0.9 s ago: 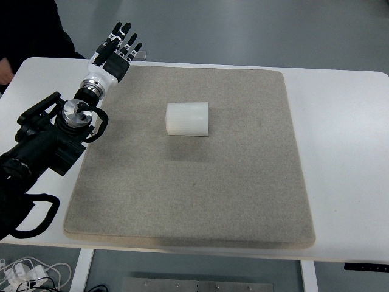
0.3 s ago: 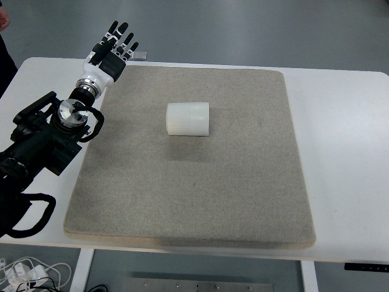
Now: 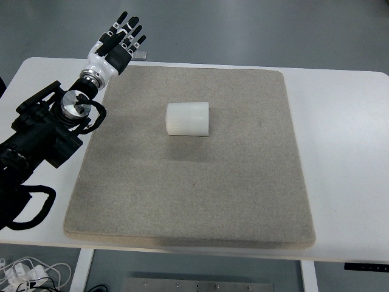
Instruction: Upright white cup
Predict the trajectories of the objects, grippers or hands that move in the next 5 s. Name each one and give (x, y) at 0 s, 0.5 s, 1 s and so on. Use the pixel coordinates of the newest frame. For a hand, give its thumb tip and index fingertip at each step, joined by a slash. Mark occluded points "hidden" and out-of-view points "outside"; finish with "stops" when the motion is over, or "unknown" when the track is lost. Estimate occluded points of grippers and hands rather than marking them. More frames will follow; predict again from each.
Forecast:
white mug: (188, 119) (188, 119) (188, 119) (188, 119) (188, 119) (187, 119) (184, 118) (188, 89) (198, 84) (189, 85) (184, 86)
black and white robot hand: (137, 18)/(126, 12) (185, 27)/(171, 0) (202, 60)/(206, 19) (190, 103)/(208, 64) (187, 132)/(213, 95) (195, 133)/(217, 100) (192, 137)/(213, 111) (200, 106)/(215, 81) (211, 92)/(218, 63) (199, 90)/(201, 59) (192, 89)/(190, 57)

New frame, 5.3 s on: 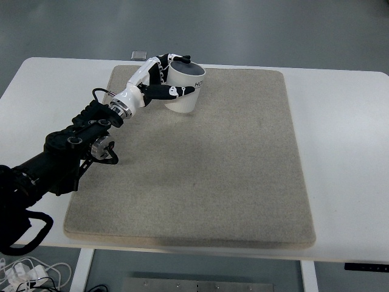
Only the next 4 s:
white mug: (185, 86) (186, 95) (190, 99) (185, 103) (183, 105) stops
black and white robot hand: (194, 89)/(190, 58) (196, 99)/(192, 67) (199, 103)/(193, 63) (200, 102)/(192, 60) (196, 68)/(184, 33) (181, 22)/(163, 0) (142, 9)/(118, 3) (128, 21)/(112, 19) (129, 26)/(119, 25)

